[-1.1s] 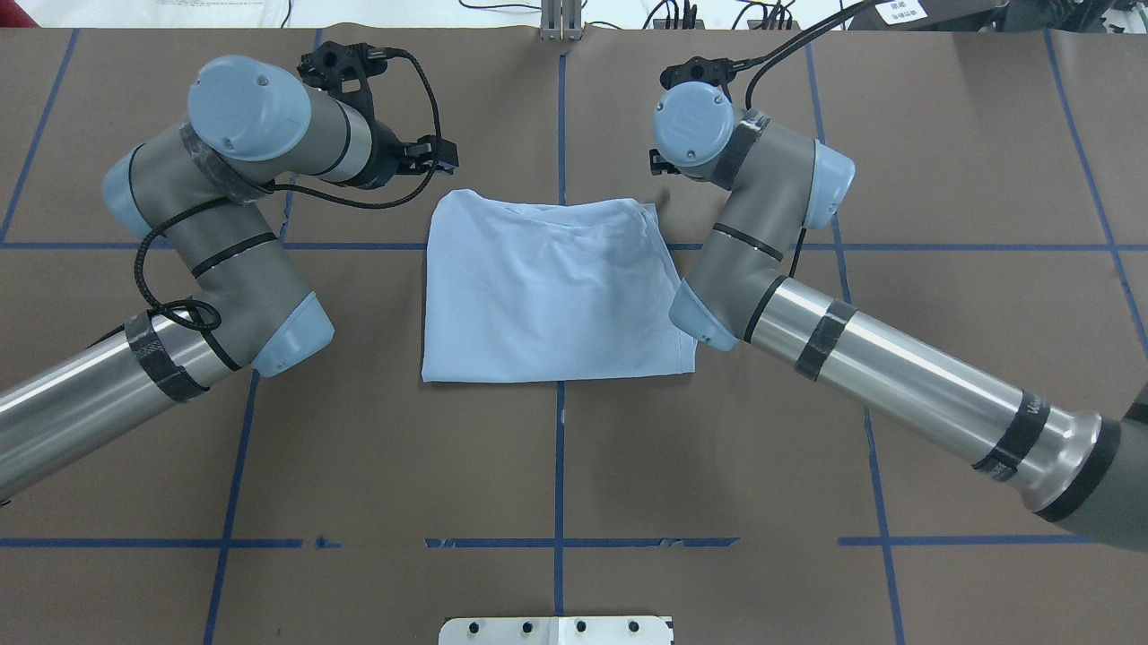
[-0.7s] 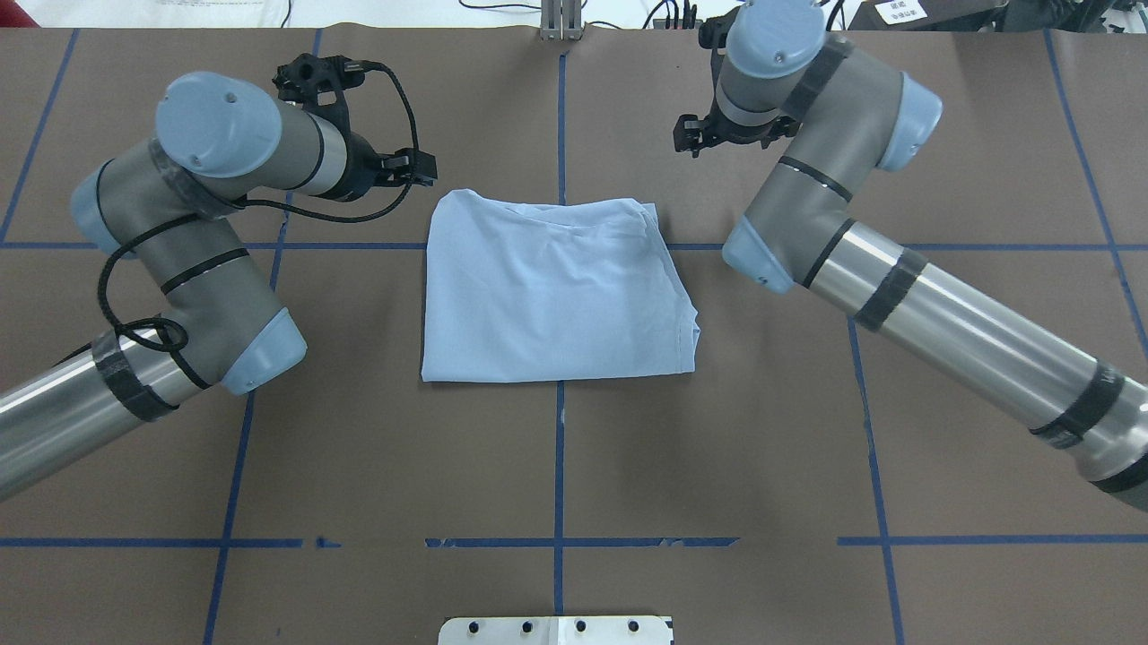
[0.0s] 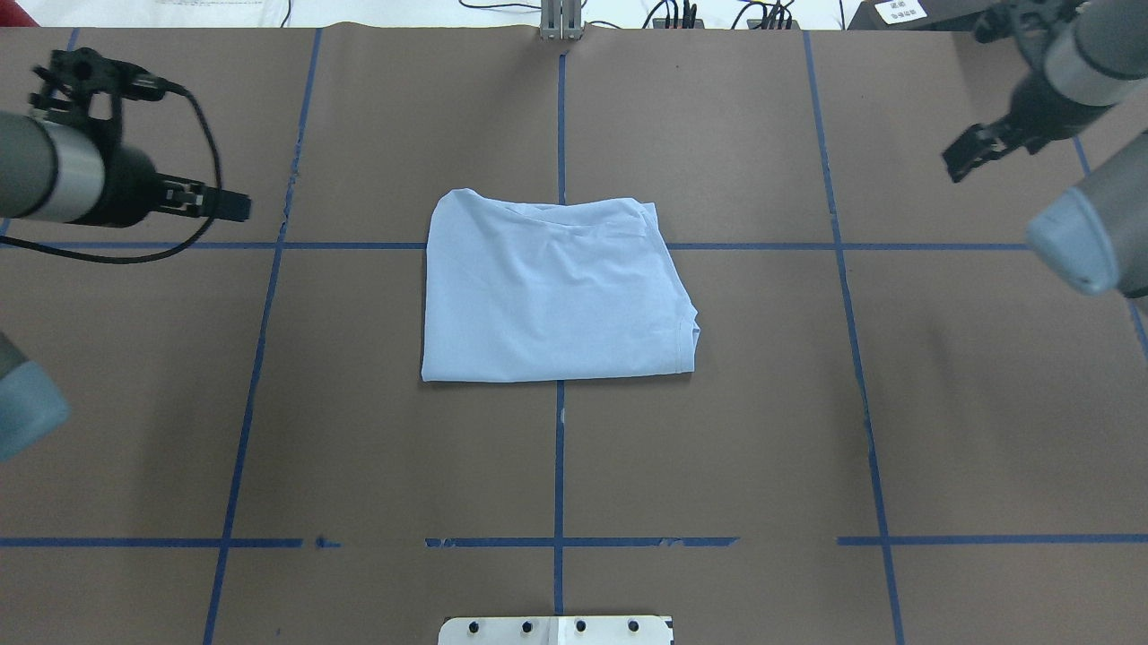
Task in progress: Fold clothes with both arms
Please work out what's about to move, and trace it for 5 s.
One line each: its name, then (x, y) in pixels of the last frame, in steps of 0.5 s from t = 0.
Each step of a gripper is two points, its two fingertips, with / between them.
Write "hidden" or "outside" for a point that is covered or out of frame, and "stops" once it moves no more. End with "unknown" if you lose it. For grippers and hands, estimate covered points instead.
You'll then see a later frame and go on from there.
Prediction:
robot's left gripper: (173, 193)/(248, 208) outside/(34, 198) outside outside outside outside outside outside outside outside outside
robot's right gripper: (949, 174)/(1021, 148) outside outside outside outside outside outside outside outside outside outside

